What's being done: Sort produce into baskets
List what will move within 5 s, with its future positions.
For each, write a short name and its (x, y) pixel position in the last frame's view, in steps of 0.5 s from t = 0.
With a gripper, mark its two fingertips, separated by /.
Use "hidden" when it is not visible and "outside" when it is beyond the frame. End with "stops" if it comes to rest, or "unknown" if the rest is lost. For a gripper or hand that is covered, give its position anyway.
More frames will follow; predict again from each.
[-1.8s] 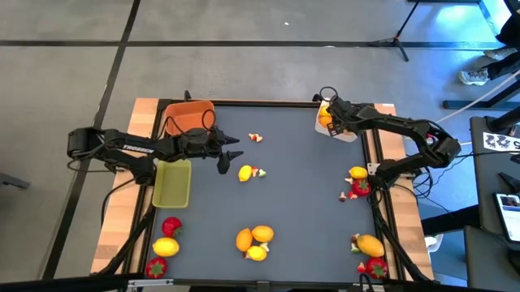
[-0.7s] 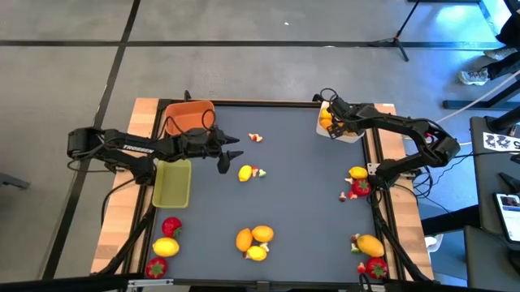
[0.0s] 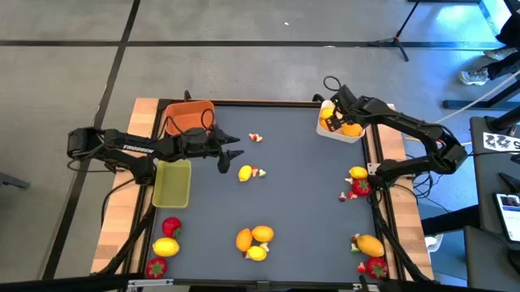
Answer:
small yellow lemon: (245, 173) (245, 173) (245, 173) (249, 172) (253, 172) (255, 169) (255, 162) (255, 159) (255, 157) (273, 140) (311, 115)
robot's left gripper: (240, 141)/(244, 152) (240, 153)/(242, 164) (242, 162)/(244, 173) (243, 169)/(245, 179) (250, 173)/(251, 180) (250, 169)/(251, 175) (250, 161)/(250, 167) (251, 159)/(251, 166) (251, 155)/(252, 166) (248, 157)/(248, 169) (247, 153)/(249, 165)
robot's right gripper: (336, 120)/(351, 113) (299, 131)/(308, 120) (285, 141)/(292, 128) (282, 146)/(289, 134) (276, 151)/(283, 138) (268, 165)/(270, 150) (259, 170)/(260, 154) (255, 166)/(257, 154) (255, 161)/(256, 153) (269, 144)/(272, 136) (314, 113)/(320, 107)

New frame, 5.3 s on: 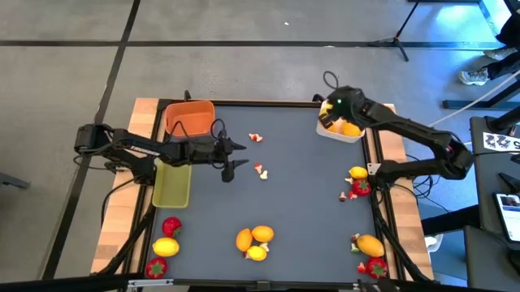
small yellow lemon: (329, 105) (339, 110) (339, 118) (339, 122) hidden hidden (340, 123) stops
robot's left gripper: (247, 149)/(249, 160) (246, 143)/(248, 155) (245, 141)/(248, 153) (245, 141)/(248, 153) (245, 142)/(248, 153) (242, 141)/(246, 151) (244, 148)/(246, 159) (245, 160)/(247, 170) (246, 164)/(248, 174) (246, 164)/(248, 175) (248, 168)/(249, 180)
robot's right gripper: (330, 106)/(337, 102) (340, 109)/(347, 106) (340, 115)/(346, 112) (338, 118)/(349, 113) (321, 113)/(333, 107) (280, 130)/(287, 119) (266, 174)/(266, 160) (264, 184)/(264, 170) (261, 180)/(262, 172) (261, 178)/(261, 175) (259, 171)/(259, 170)

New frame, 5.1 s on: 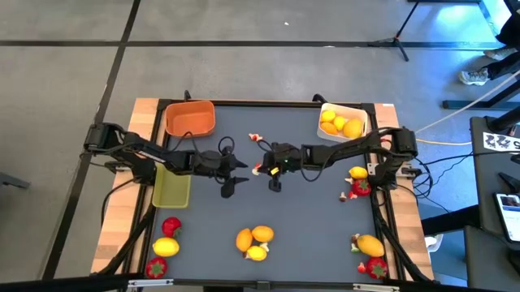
dark-capped toy mushroom: (257, 172) (253, 172) (250, 172) (248, 170) (243, 161) (233, 148) hidden hidden hidden hidden hidden
robot's left gripper: (248, 168)/(249, 179) (248, 166)/(249, 177) (250, 168)/(251, 178) (251, 171)/(251, 173) (250, 164)/(250, 166) (220, 134)/(222, 136) (201, 120)/(204, 122) (200, 121)/(206, 124) (216, 124)/(222, 129) (242, 143)/(246, 149) (257, 158)/(259, 166)
robot's right gripper: (258, 170)/(258, 170) (255, 171)/(255, 170) (252, 170)/(252, 169) (250, 169)/(251, 169) (253, 168)/(254, 162) (280, 160)/(282, 151) (284, 163)/(287, 155) (284, 163)/(287, 155) (281, 162)/(284, 154) stops

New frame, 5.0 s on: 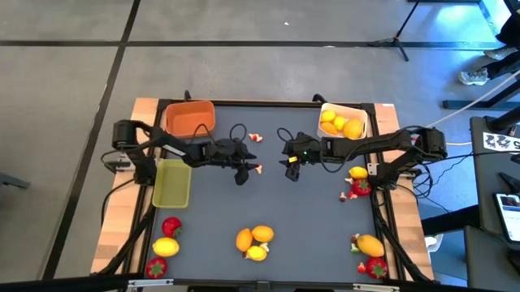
red-capped toy mushroom: (258, 168) (258, 168) (258, 168) (260, 167) (256, 162) (238, 143) hidden hidden hidden hidden hidden
robot's left gripper: (257, 159)/(259, 166) (259, 160)/(261, 167) (259, 161)/(261, 168) (260, 165)/(261, 168) (258, 162)/(258, 164) (240, 141)/(240, 143) (209, 116)/(211, 117) (200, 111)/(202, 112) (199, 108)/(206, 113) (228, 120)/(232, 127) (244, 132)/(246, 138)

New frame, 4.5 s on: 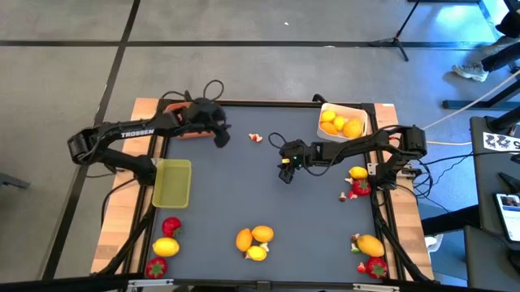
red-capped toy mushroom: (253, 136) (253, 137) (253, 137) (253, 137) hidden hidden hidden hidden (197, 125) hidden hidden
robot's left gripper: (228, 120)/(232, 127) (244, 132)/(246, 138) (251, 130)/(254, 140) (254, 134)/(255, 140) (255, 139)/(255, 140) (242, 121)/(242, 122) (207, 110)/(208, 111) (203, 116)/(204, 117) (207, 111)/(213, 118) (241, 121)/(245, 129) (253, 131)/(257, 138)

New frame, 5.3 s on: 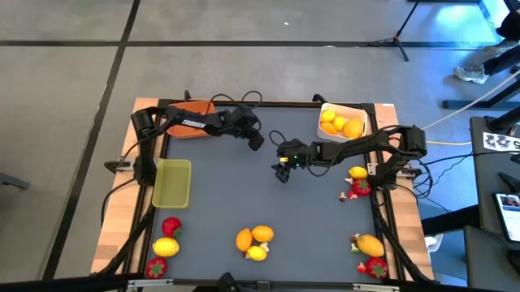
robot's left gripper: (257, 132)/(262, 137) (261, 138)/(263, 141) (257, 133)/(258, 134) (224, 111)/(225, 113) (202, 121)/(204, 122) (203, 120)/(204, 122) (205, 120)/(211, 125) (227, 143)/(230, 150) (239, 167)/(240, 175) (240, 171)/(241, 179) (242, 164)/(243, 172)
robot's right gripper: (272, 166)/(277, 156) (271, 166)/(277, 156) (271, 166)/(277, 156) (272, 166)/(277, 155) (272, 166)/(277, 155) (272, 166)/(277, 155) (272, 166)/(276, 156) (273, 190)/(273, 178) (280, 211)/(278, 199) (319, 183)/(324, 171) (346, 174)/(353, 163)

